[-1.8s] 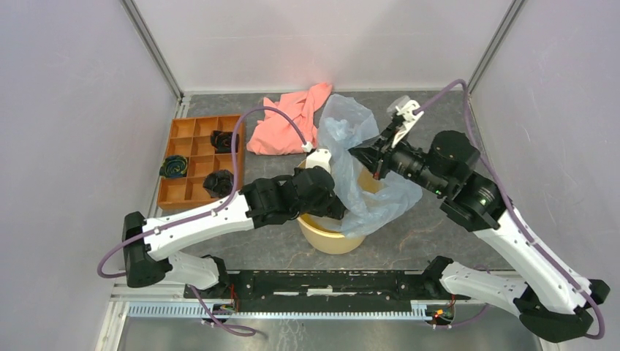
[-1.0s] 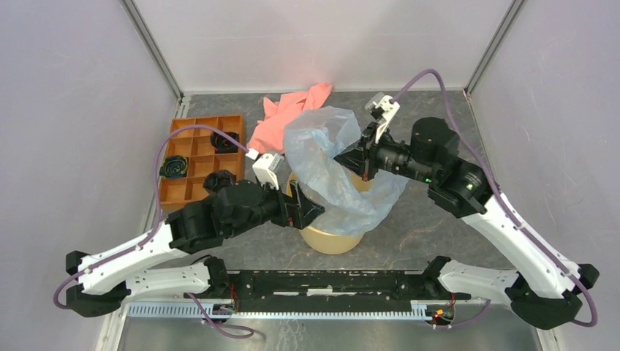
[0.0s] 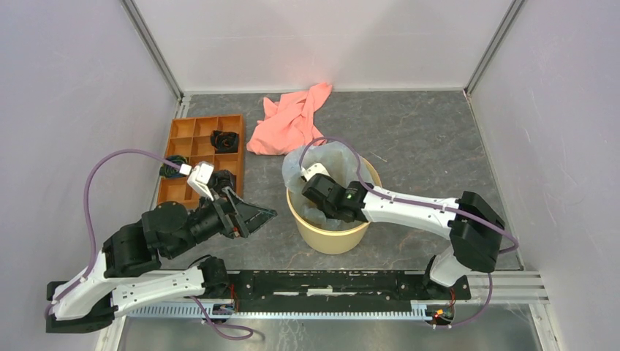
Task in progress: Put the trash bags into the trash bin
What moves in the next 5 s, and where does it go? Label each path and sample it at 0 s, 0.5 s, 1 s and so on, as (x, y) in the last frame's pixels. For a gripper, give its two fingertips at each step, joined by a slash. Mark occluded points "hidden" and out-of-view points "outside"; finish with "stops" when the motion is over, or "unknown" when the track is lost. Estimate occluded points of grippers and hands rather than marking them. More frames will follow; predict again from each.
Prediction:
translucent blue trash bag: (327, 184) (327, 182) (327, 179) (330, 186) (335, 197) (336, 195) (337, 192) (339, 188) (343, 185) (325, 188) (322, 193)
robot's left gripper: (260, 210)/(276, 210) (270, 188)/(292, 185) (270, 137)/(298, 127) (295, 127)/(319, 121) (336, 182)/(340, 182) (308, 135)/(333, 135) (311, 173)/(329, 178) (315, 173)/(315, 173) (306, 176)/(306, 176) (299, 181)/(299, 181) (296, 186)/(296, 186)
robot's right gripper: (332, 208)/(332, 208) (328, 192)/(328, 192) (315, 206)/(315, 206) (320, 209)/(320, 209) (327, 195)/(327, 195) (338, 185)/(338, 185) (331, 182)/(332, 181) (338, 188)/(361, 166) (390, 171)/(424, 159) (340, 187)/(345, 183) (338, 195)/(338, 195)

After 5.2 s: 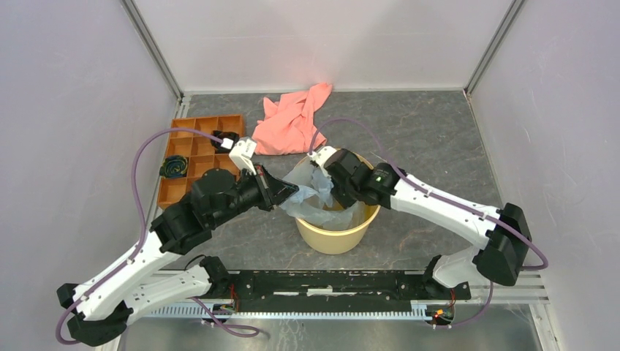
translucent blue trash bag: (324, 195) (324, 192) (326, 198) (328, 204) (327, 195) (325, 193) (325, 195) (332, 190) (338, 180) stops
yellow trash bin: (335, 201) (336, 201) (336, 201) (335, 202) (336, 201) (335, 201) (335, 201) (341, 199) (350, 196) stops
robot's left gripper: (297, 186)/(297, 186) (296, 187)/(296, 187) (299, 190)/(299, 190) (301, 190)/(301, 190) (300, 183)/(300, 183) (296, 181)/(296, 181) (291, 183)/(291, 183) (285, 197)/(299, 193) (296, 173)/(310, 171) (275, 164)/(299, 162) (278, 190)/(287, 174)
robot's right gripper: (341, 196)/(341, 196) (343, 194)/(360, 172) (315, 153)/(327, 141) (315, 182)/(323, 174) (331, 191)/(353, 169) (328, 195)/(337, 186) (324, 185)/(340, 170) (339, 170)/(340, 169) (358, 161)/(359, 160) (379, 149)/(380, 149) (383, 149)/(384, 149)

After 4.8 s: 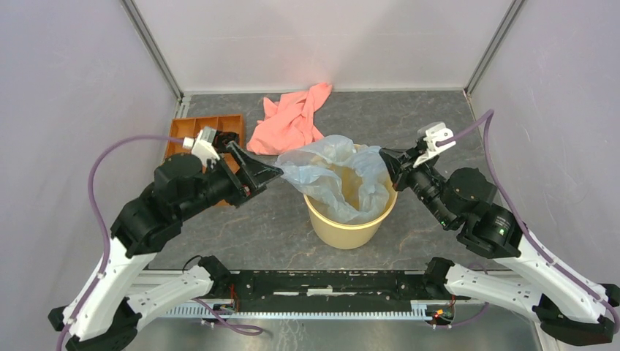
robot's left gripper: (268, 185)/(283, 171) (302, 186)/(309, 167) (303, 178)/(310, 158) (306, 166)/(314, 146) (313, 152)/(323, 137) (310, 162)/(320, 149) (319, 163)/(319, 163) (290, 215)/(290, 215) (257, 203)/(257, 203) (265, 194)/(267, 194) (258, 195)/(271, 193)
robot's right gripper: (381, 149)/(382, 149) (385, 150)/(385, 149) (385, 151)/(385, 150) (385, 150)/(386, 150) (385, 149)/(386, 148) (393, 145)/(394, 144) (413, 139)/(415, 139) (449, 154)/(450, 154) (467, 153)/(470, 153) (430, 138)/(461, 133) (395, 187)/(425, 169)

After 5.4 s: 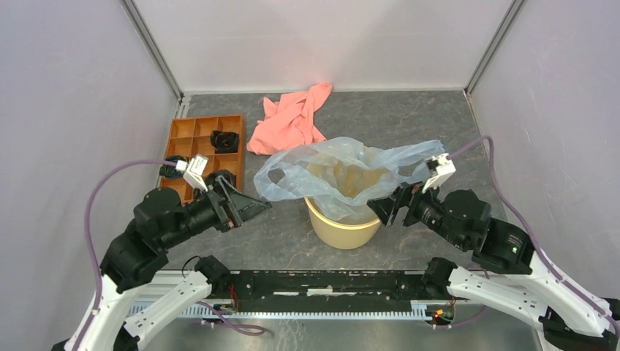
translucent blue trash bag: (347, 176) (347, 176) (347, 176) (345, 176) (344, 183) (343, 194) (342, 192) (340, 190) (340, 191) (346, 192) (350, 191)
robot's left gripper: (259, 208)/(272, 202) (280, 206)/(285, 194) (289, 196)/(292, 186) (289, 199)/(289, 199) (293, 222)/(293, 222) (290, 237)/(290, 237) (279, 223)/(293, 215) (249, 207)/(270, 202) (261, 197)/(285, 193) (270, 192)/(282, 190) (276, 192)/(286, 191)
robot's right gripper: (368, 199)/(392, 193) (380, 177)/(397, 183) (382, 176)/(388, 179) (397, 183)/(397, 183) (396, 208)/(396, 208) (397, 221)/(397, 221) (407, 209)/(433, 200) (396, 195)/(420, 163) (348, 186)/(364, 152) (386, 184)/(410, 164) (380, 180)/(408, 153)

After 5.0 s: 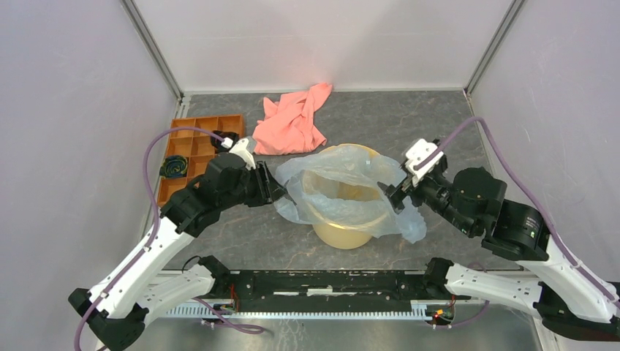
robot's left gripper: (276, 192)/(286, 190) (268, 173)/(292, 177) (287, 169)/(307, 174) (291, 163)/(308, 167) (297, 158)/(300, 159) (304, 156)/(304, 156) (303, 175)/(303, 175) (305, 190)/(305, 190) (305, 190)/(305, 190) (304, 190)/(305, 190) (274, 192)/(295, 187)
robot's right gripper: (378, 181)/(405, 153) (369, 203)/(378, 169) (373, 180)/(382, 161) (383, 152)/(384, 151) (379, 142)/(379, 142) (380, 138)/(380, 138) (376, 161)/(380, 159) (411, 145)/(439, 141) (390, 146)/(417, 126) (381, 151)/(405, 121) (407, 144)/(407, 144)

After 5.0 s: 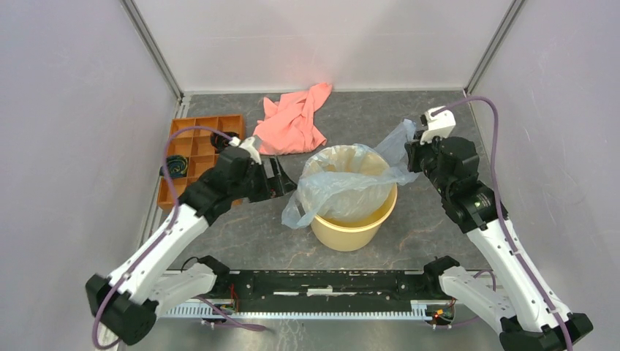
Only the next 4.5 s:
translucent blue trash bag: (349, 180) (349, 181) (350, 188) (352, 196) (347, 197) (345, 198) (345, 198) (342, 198) (342, 195) (344, 193)
robot's left gripper: (275, 192)/(296, 187) (283, 218)/(294, 207) (301, 229)/(302, 228) (301, 248)/(301, 248) (295, 244)/(295, 244) (291, 239)/(291, 239) stops
robot's right gripper: (407, 144)/(407, 144) (408, 145)/(408, 145) (409, 148)/(410, 148) (418, 183)/(418, 183) (406, 197)/(406, 197) (401, 196)/(424, 194) (364, 165)/(383, 152) (327, 223)/(332, 215) (356, 175)/(369, 166) (319, 181)/(339, 168)

